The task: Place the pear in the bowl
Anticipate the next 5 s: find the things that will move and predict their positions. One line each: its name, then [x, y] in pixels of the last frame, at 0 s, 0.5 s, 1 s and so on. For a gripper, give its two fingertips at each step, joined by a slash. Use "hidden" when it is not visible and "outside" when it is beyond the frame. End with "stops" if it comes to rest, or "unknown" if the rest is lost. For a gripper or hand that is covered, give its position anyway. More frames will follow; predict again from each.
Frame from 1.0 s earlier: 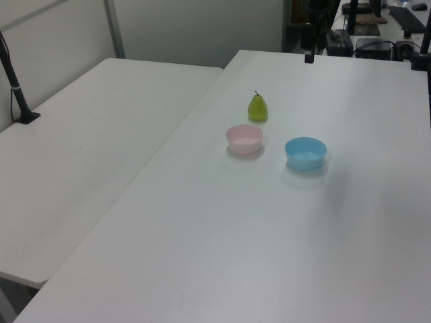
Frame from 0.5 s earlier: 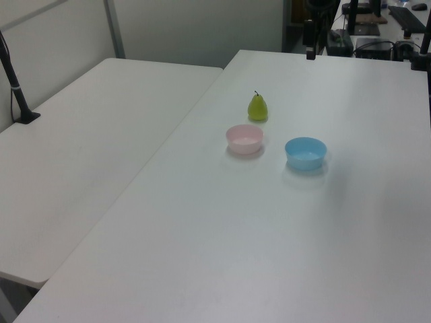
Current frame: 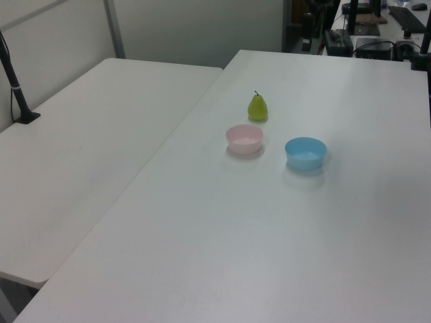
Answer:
green pear: [258, 108] [258, 108] [258, 108] [258, 108] [258, 107] [258, 103] [259, 92] [255, 96] [250, 113] [249, 126] [248, 134]
gripper: [316, 37]/[307, 50] [296, 55]/[286, 67] [278, 71]/[267, 84] [272, 90]/[262, 104] [268, 97]/[258, 110] [264, 98]/[256, 109] [263, 86]/[255, 97] [265, 84]/[257, 95] [256, 105]/[247, 117] [256, 119]/[247, 131] [253, 124]/[244, 137]

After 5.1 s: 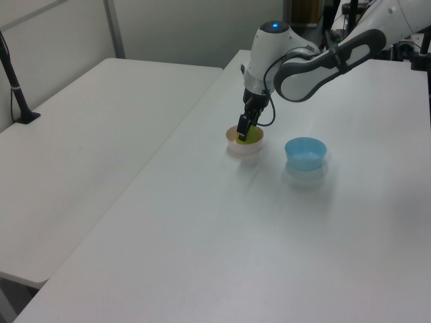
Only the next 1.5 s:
gripper: [253, 124]/[243, 137] [252, 106]/[239, 120] [279, 75]/[266, 90] [311, 52]/[299, 67]

